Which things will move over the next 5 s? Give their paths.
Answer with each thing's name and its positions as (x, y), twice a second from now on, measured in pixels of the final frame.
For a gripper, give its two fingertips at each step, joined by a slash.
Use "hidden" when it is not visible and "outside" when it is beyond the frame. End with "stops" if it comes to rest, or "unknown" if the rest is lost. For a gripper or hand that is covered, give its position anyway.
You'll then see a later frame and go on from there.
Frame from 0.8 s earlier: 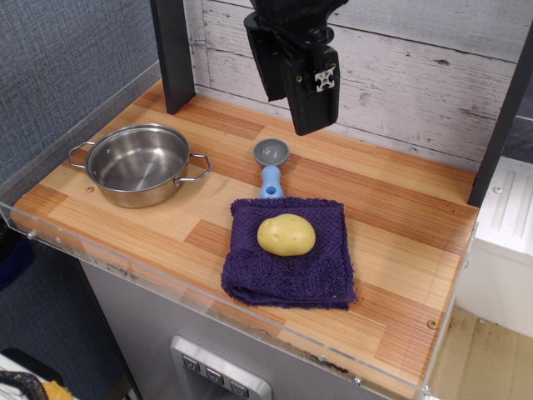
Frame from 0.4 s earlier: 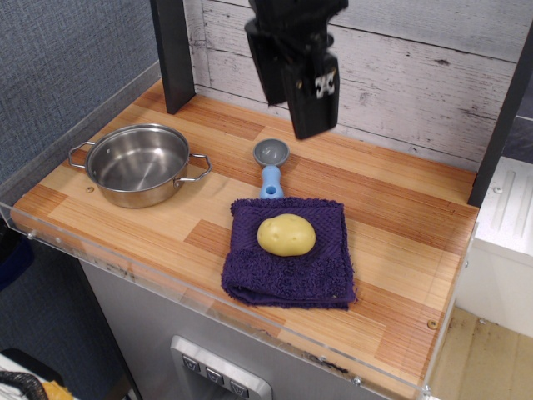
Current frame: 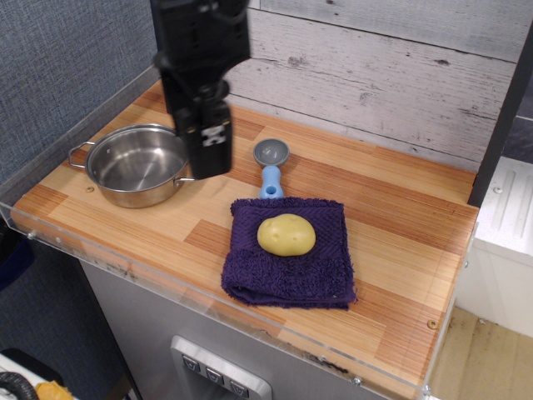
steel pot with two handles: (138, 165) (138, 165) (138, 165) (138, 165) (138, 165) (134, 165) (128, 164) (122, 157) (128, 116) (180, 81) (256, 113)
black robot gripper: (191, 141)/(212, 175) (122, 142)/(130, 174) (111, 139)/(116, 172) (130, 155)/(137, 191) (148, 171)/(157, 211) (150, 182)/(158, 215) (141, 190)/(146, 209) (135, 182)/(139, 194) (141, 140)/(147, 153) (200, 108)/(208, 120) (276, 144)/(287, 153)

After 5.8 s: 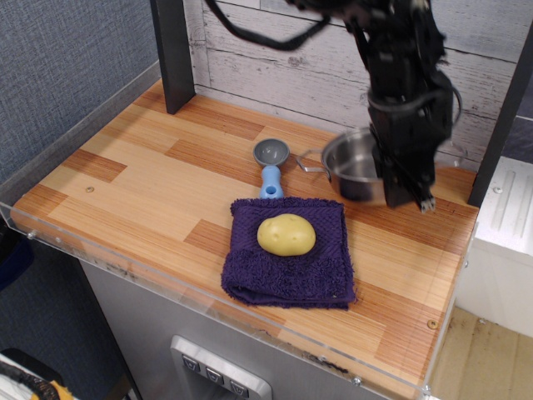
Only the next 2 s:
steel pot with two handles: (376, 164) (376, 168) (375, 172) (375, 177) (375, 177)
black robot gripper: (398, 202)/(415, 206) (390, 196)/(414, 211) (382, 191)/(414, 217) (375, 185)/(414, 222) (345, 112)/(391, 147)

